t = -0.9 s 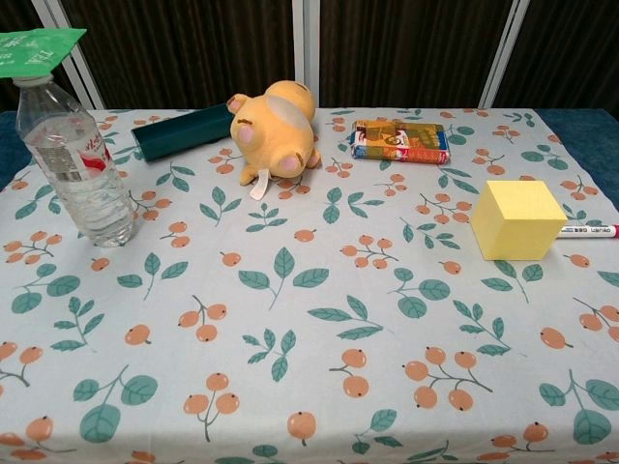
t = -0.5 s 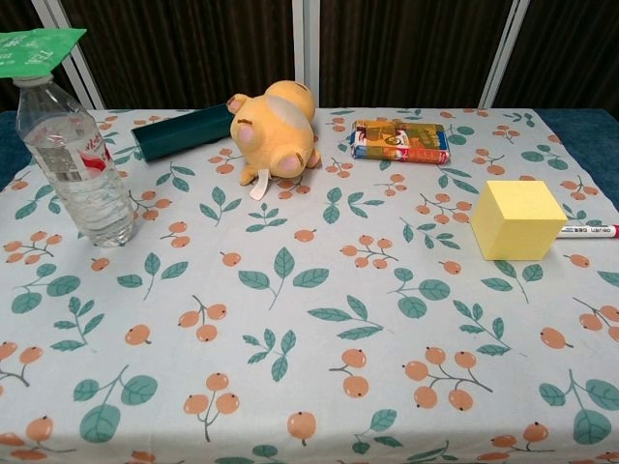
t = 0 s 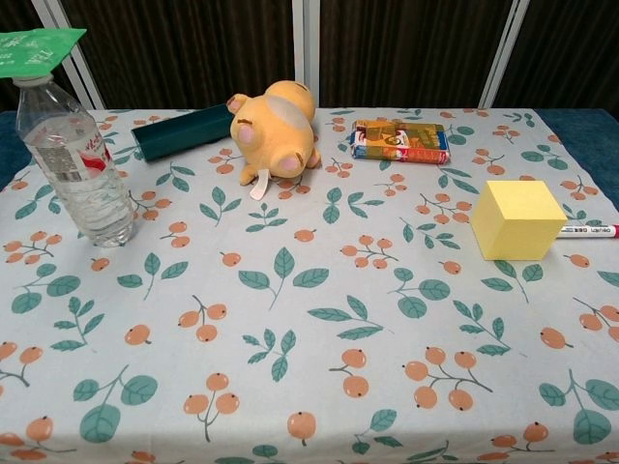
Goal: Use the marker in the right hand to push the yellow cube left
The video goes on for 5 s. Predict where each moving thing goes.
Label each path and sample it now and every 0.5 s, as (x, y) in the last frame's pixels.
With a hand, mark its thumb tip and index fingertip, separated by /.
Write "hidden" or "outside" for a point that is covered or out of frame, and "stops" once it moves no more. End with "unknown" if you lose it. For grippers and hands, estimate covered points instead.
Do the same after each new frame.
yellow cube: (516, 219) (516, 219) (516, 219) (516, 219) (516, 219) (504, 220) (448, 226) (420, 249) (388, 265) (326, 264) (269, 264)
red and white marker: (583, 232) (583, 232) (583, 232) (584, 232) (589, 228) (581, 224) (525, 221) (506, 245) (481, 265) (420, 266) (359, 258)
five-fingered robot hand: outside outside (609, 241)/(606, 218) (599, 242)/(601, 224) (608, 235)/(614, 218) (599, 233)/(604, 217) (537, 228)/(542, 213) (518, 251)/(521, 235) (494, 271)/(495, 254) (439, 272)/(442, 254) (384, 262)/(389, 245)

